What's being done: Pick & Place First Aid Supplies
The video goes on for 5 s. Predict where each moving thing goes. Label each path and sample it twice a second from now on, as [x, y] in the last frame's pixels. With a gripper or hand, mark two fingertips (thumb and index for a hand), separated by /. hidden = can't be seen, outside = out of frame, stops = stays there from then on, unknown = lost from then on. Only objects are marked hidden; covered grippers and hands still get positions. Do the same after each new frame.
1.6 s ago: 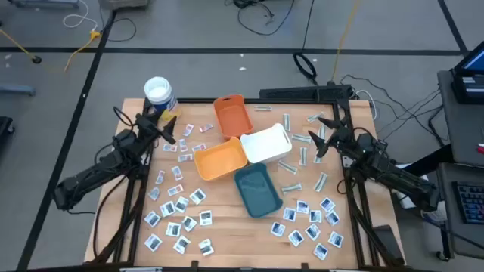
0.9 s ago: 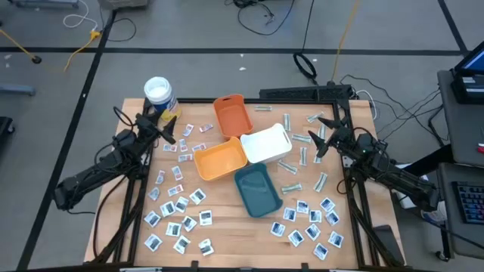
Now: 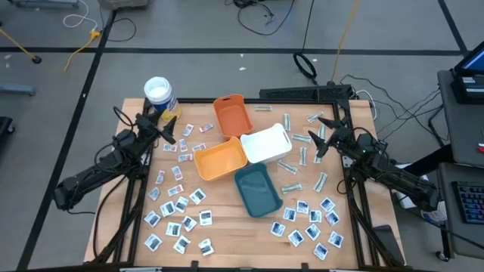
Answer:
robot's left gripper: [165, 108]/[177, 115] [165, 108]/[177, 115] [165, 108]/[177, 115] [165, 108]/[177, 115] [165, 107]/[176, 115] [157, 104]/[170, 112] [161, 104]/[174, 110] [164, 128]/[178, 133] [169, 137]/[183, 141] [175, 133]/[188, 138] [186, 114]/[197, 122]

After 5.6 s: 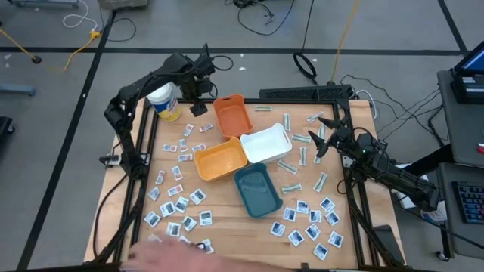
small white and pink packet: [206, 128] [206, 128] hidden hidden hidden hidden hidden hidden [214, 116] [226, 118] [232, 119]
human hand: [155, 235]/[132, 247] [159, 260]/[142, 264] [165, 263]/[148, 267] [169, 267]/[152, 270] outside outside outside outside [178, 265]/[159, 262] [197, 259]/[179, 258] [207, 256]/[190, 255]
robot's left gripper: [191, 100]/[197, 111] [195, 101]/[200, 113] [197, 112]/[202, 123] [202, 118]/[207, 129] [204, 121]/[209, 132] [206, 126]/[208, 130] [206, 121]/[206, 121] [200, 116]/[200, 116] [216, 106]/[216, 106] [228, 109]/[228, 109] [232, 113]/[233, 116]

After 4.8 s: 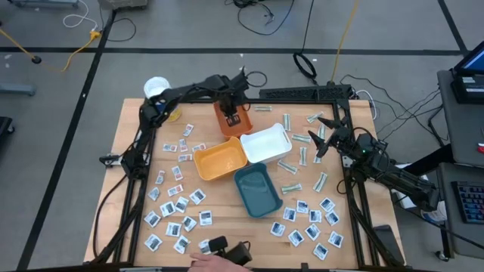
small white and pink packet: [199, 148] [199, 148] [199, 148] [199, 148] [199, 148] [199, 148] [199, 148] [197, 147] [198, 140] [199, 133] [206, 121]
human hand: [207, 256]/[190, 255] outside outside outside outside outside outside outside outside outside [174, 268]/[155, 269]
robot's left gripper: [231, 113]/[231, 113] [230, 107]/[234, 116] [225, 106]/[231, 117] [204, 118]/[211, 129] [194, 134]/[201, 144] [193, 137]/[202, 145] [193, 142]/[203, 149] [196, 144]/[200, 147] [198, 140]/[198, 140] [196, 135]/[196, 135] [206, 119]/[206, 119]

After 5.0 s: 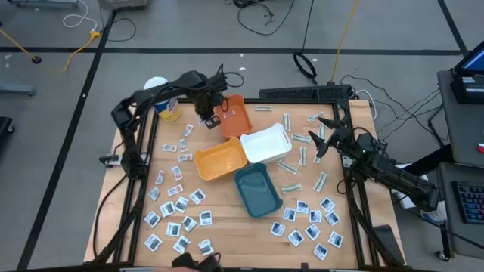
small white and pink packet: [206, 121] [219, 110] [228, 113] [230, 117] stops
human hand: [174, 268]/[155, 269] [191, 248]/[175, 252] [210, 246]/[194, 246] [212, 246]/[196, 246] [207, 246]/[190, 246] [202, 246]/[185, 246] outside outside outside outside outside
robot's left gripper: [206, 119]/[206, 119] [219, 109]/[219, 109] [229, 110]/[229, 110] [230, 111]/[232, 115] [226, 105]/[232, 113] [218, 102]/[226, 110] [203, 111]/[213, 118] [192, 117]/[202, 123] [183, 126]/[193, 131] [182, 128]/[193, 133] [184, 132]/[191, 135]

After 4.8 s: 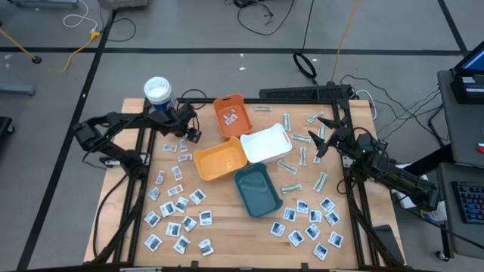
small white and pink packet: [188, 130] [190, 132] [191, 131] [192, 125] [195, 123] [213, 117] [229, 118] [233, 123] stops
human hand: outside outside outside outside outside [192, 265]/[175, 261] [211, 262]/[196, 256] [221, 259]/[205, 255] [221, 259]/[205, 256] [206, 258]/[189, 260] outside
robot's left gripper: [182, 129]/[192, 134] [187, 134]/[189, 134] [188, 131]/[188, 131] [189, 123]/[189, 123] [188, 121]/[188, 121] [207, 113]/[207, 113] [225, 113]/[225, 113] [227, 120]/[227, 120] [226, 118]/[231, 124] [219, 109]/[227, 116] [204, 117]/[214, 123]

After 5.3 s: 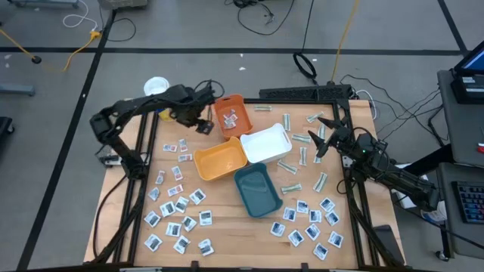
small white and pink packet: [183, 145] [183, 145] [183, 145] hidden hidden [192, 141] [198, 135] [217, 126] [230, 123] stops
robot's left gripper: [188, 126]/[199, 131] [172, 138]/[183, 142] [173, 145]/[184, 148] [176, 145]/[186, 149] [181, 149]/[185, 150] [182, 144]/[182, 144] [186, 135]/[186, 135] [211, 123]/[211, 123] [224, 123]/[224, 123] [226, 121]/[229, 127] [219, 117]/[226, 127]

